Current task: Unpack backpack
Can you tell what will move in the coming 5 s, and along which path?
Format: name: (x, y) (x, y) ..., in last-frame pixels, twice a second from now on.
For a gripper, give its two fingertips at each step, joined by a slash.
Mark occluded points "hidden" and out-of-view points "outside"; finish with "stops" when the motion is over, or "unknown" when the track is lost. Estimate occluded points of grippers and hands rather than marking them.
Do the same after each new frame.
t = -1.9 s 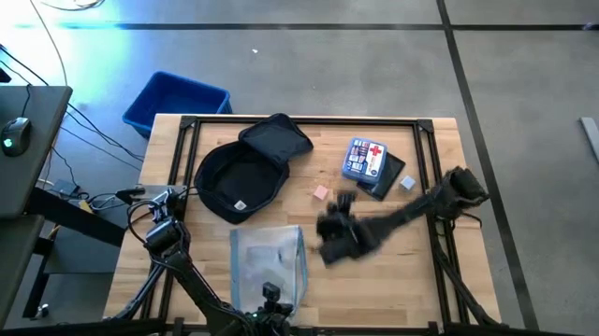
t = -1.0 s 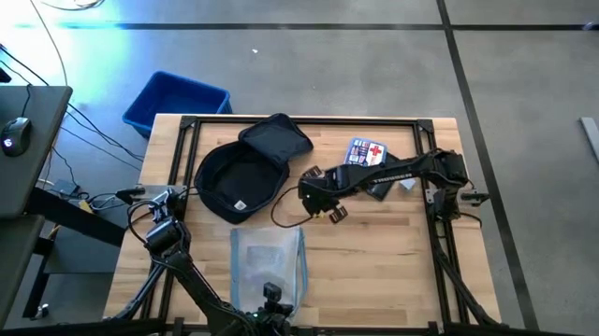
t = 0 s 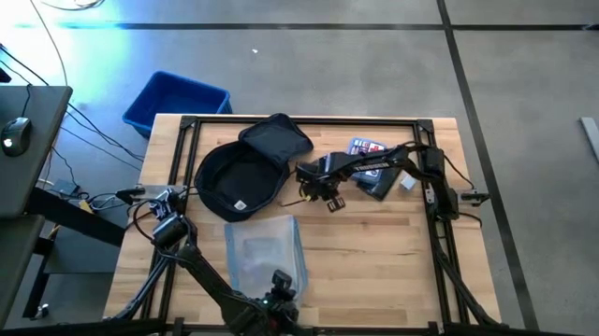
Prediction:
translucent zip pouch with blue trim: (266, 262) (265, 263) (265, 262) (265, 262) (265, 262) (265, 261) (265, 260) (265, 260) (266, 257) (268, 250) (318, 237)
robot's left gripper: (296, 292)/(296, 292) (292, 294)/(292, 294) (292, 294)/(292, 294) (294, 292)/(294, 292) (295, 290)/(295, 290) (294, 289)/(294, 289) (294, 289)/(294, 289) (294, 289)/(294, 289) (296, 287)/(296, 287) (306, 258)/(306, 258) (358, 249)/(358, 249)
robot's right gripper: (324, 194)/(322, 189) (326, 199)/(326, 199) (319, 201)/(318, 200) (320, 193)/(315, 189) (321, 193)/(307, 186) (328, 190)/(325, 186) (320, 202)/(315, 190) (315, 209)/(310, 192) (320, 203)/(318, 195) (348, 201)/(347, 191) (361, 221)/(363, 212)

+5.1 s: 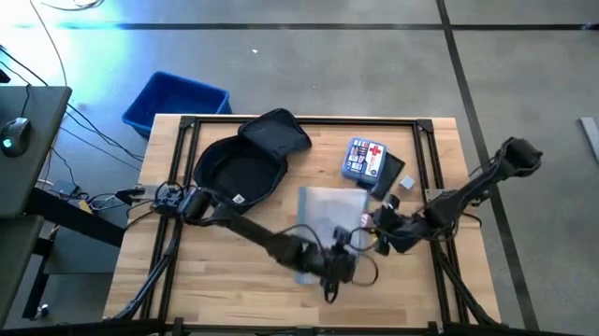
translucent zip pouch with blue trim: (330, 234) (327, 229) (317, 229) (307, 230) (297, 231) (297, 228) stops
robot's left gripper: (357, 256)/(357, 256) (332, 267)/(332, 267) (331, 279)/(331, 279) (320, 275)/(320, 275) (306, 261)/(306, 261) stops
robot's right gripper: (363, 227)/(365, 217) (350, 263)/(348, 252) (324, 235)/(325, 223) (335, 243)/(338, 222) (361, 228)/(367, 211) (397, 183)/(407, 178) (407, 189)/(408, 189) (403, 195)/(403, 195) (411, 198)/(411, 198) (416, 201)/(416, 201) (389, 216)/(389, 216)

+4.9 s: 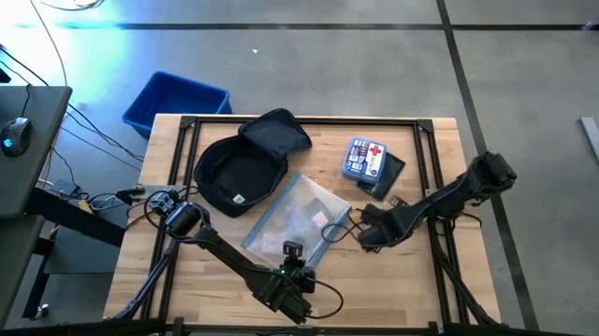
translucent zip pouch with blue trim: (297, 224) (298, 224) (298, 224) (298, 224) (298, 225) (299, 225) (299, 226) (299, 226) (299, 226) (298, 232) (295, 239)
robot's left gripper: (305, 260)/(305, 260) (308, 260)/(308, 260) (308, 260)/(308, 260) (308, 261)/(308, 261) (309, 261)/(309, 261) (310, 263)/(310, 263) (310, 264)/(310, 264) (310, 265)/(310, 265) (310, 265)/(310, 265) (310, 268)/(310, 268) (316, 277)/(316, 277)
robot's right gripper: (379, 221)/(379, 221) (420, 213)/(420, 213) (403, 224)/(403, 224) (415, 212)/(415, 212) (399, 225)/(399, 225) (395, 222)/(395, 222) (407, 245)/(402, 240) (410, 247)/(396, 235) (404, 249)/(396, 239) (361, 276)/(358, 265) (319, 259)/(318, 249)

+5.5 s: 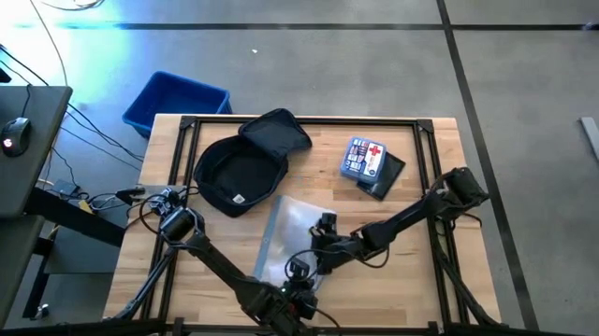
translucent zip pouch with blue trim: (293, 246) (288, 238) (287, 236) (293, 238) (301, 241) (309, 246) (317, 244) (322, 231) (315, 231) (311, 233) (311, 233)
robot's left gripper: (315, 281)/(315, 281) (289, 273)/(289, 273) (285, 273)/(285, 273) (286, 272)/(286, 272) (278, 252)/(278, 252) (275, 248)/(275, 248) (277, 230)/(277, 230) (279, 191)/(280, 196) (294, 255)/(295, 263) (329, 266)/(330, 273) (327, 263)/(327, 269)
robot's right gripper: (304, 250)/(306, 229) (324, 272)/(322, 248) (341, 248)/(340, 230) (339, 230)/(336, 217) (340, 243)/(340, 243) (343, 258)/(343, 258) (360, 241)/(360, 241) (351, 243)/(351, 243) (338, 258)/(338, 258) (335, 266)/(335, 266) (335, 266)/(335, 266)

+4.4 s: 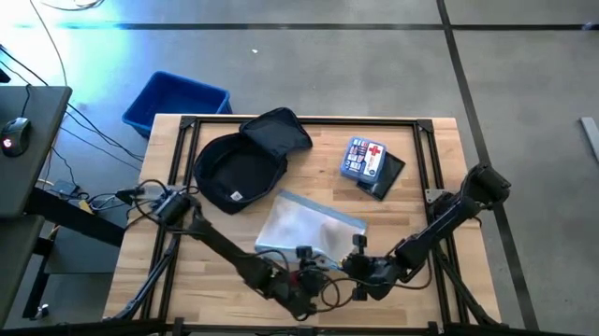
translucent zip pouch with blue trim: (311, 233) (311, 233) (311, 233) (311, 233) (311, 234) (311, 233) (311, 228) (312, 222) (315, 223) (308, 236) (306, 257)
pink cube: hidden hidden hidden hidden hidden hidden hidden (329, 221) (330, 220) (324, 229) (324, 245)
robot's left gripper: (329, 271)/(330, 278) (328, 262)/(329, 269) (319, 264)/(319, 266) (322, 260)/(322, 260) (331, 256)/(332, 264) (334, 264)/(334, 264) (298, 246)/(298, 246) (253, 255)/(253, 255) (259, 271)/(259, 271) (272, 291)/(272, 291) (288, 306)/(288, 307)
robot's right gripper: (335, 267)/(335, 267) (335, 266)/(335, 266) (335, 266)/(335, 266) (335, 266)/(335, 266) (335, 266)/(335, 266) (335, 266)/(335, 266) (338, 265)/(338, 264) (355, 245)/(355, 245) (361, 235)/(361, 235) (356, 249)/(356, 242) (356, 277)/(352, 263)

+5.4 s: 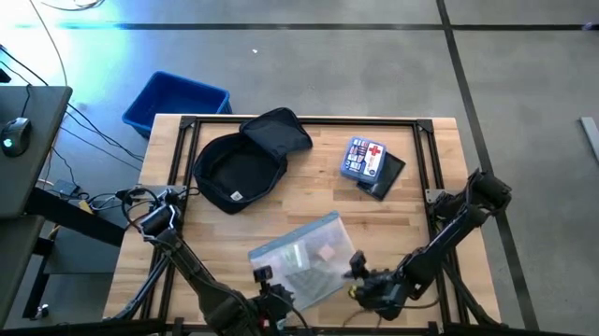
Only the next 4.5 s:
small black backpack: (249, 161) (249, 161) (249, 161) (249, 161) (249, 161) (252, 166) (267, 193) (281, 216) (287, 220) (292, 225)
translucent zip pouch with blue trim: (307, 264) (308, 266) (318, 273) (329, 273) (340, 274) (349, 275) (348, 278) (344, 282) (325, 289) (306, 296)
robot's left gripper: (294, 293)/(295, 296) (283, 248)/(283, 248) (294, 260)/(294, 260) (289, 263)/(289, 263) (279, 237)/(279, 237) (248, 195)/(252, 203) (252, 206)/(254, 209) (308, 251)/(308, 252) (309, 248)/(310, 260) (271, 247)/(274, 261)
robot's right gripper: (349, 289)/(343, 277) (326, 298)/(322, 291) (318, 283)/(313, 277) (315, 272)/(311, 265) (338, 267)/(338, 263) (360, 276)/(361, 272) (361, 276)/(362, 272) (358, 281)/(360, 277) (363, 274)/(364, 269) (338, 291)/(338, 285)

